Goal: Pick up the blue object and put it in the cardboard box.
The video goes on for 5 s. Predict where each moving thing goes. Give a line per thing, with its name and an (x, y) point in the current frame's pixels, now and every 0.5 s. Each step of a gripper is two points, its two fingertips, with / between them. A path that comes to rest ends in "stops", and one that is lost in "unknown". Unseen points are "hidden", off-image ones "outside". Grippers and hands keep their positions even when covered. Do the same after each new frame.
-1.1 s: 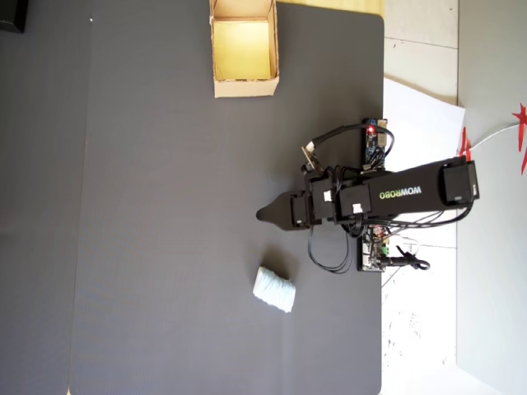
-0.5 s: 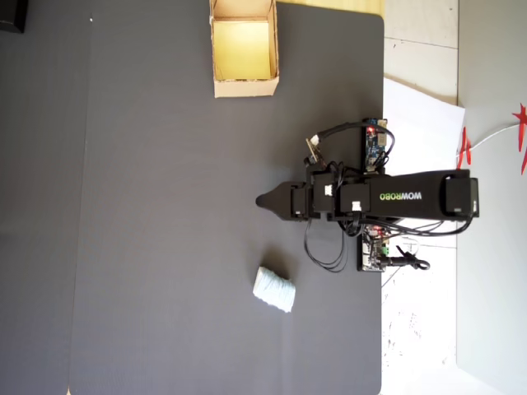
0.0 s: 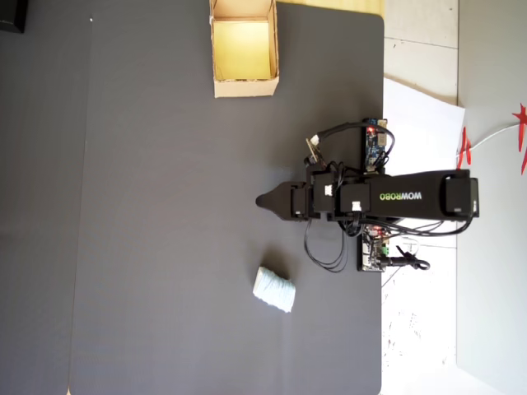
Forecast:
light blue spool of thread: (274, 289) (274, 289) (274, 289) (274, 289) (274, 289) (274, 289) (274, 289) (274, 289) (274, 289) (273, 287) (270, 258)
black robot gripper: (256, 201)/(259, 202) (256, 207)/(259, 207) (258, 222)/(261, 222) (264, 251)/(266, 250) (269, 268)/(271, 267) (269, 284)/(274, 277) (269, 298)/(277, 284) (269, 312)/(282, 283) (268, 309)/(279, 281) (271, 297)/(280, 279) (263, 274)/(270, 263)

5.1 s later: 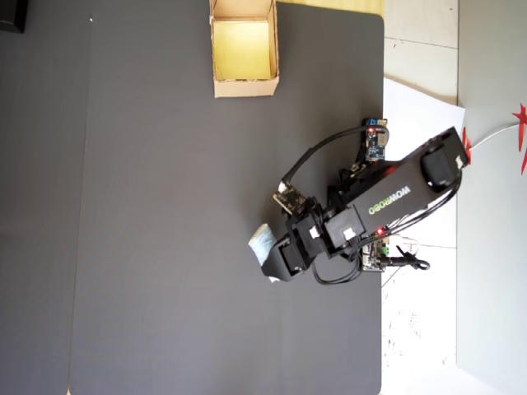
light blue spool of thread: (269, 252) (263, 229) (254, 169) (267, 123) (262, 78) (249, 40) (252, 53) stops
black robot gripper: (262, 270)/(268, 260) (254, 243)/(259, 239) (241, 175)/(248, 177) (253, 121)/(257, 129) (248, 72)/(253, 86) (235, 26)/(240, 49) (236, 35)/(241, 68) (224, 109)/(234, 133) (237, 174)/(247, 182) (252, 196)/(256, 198) (256, 198)/(258, 199)

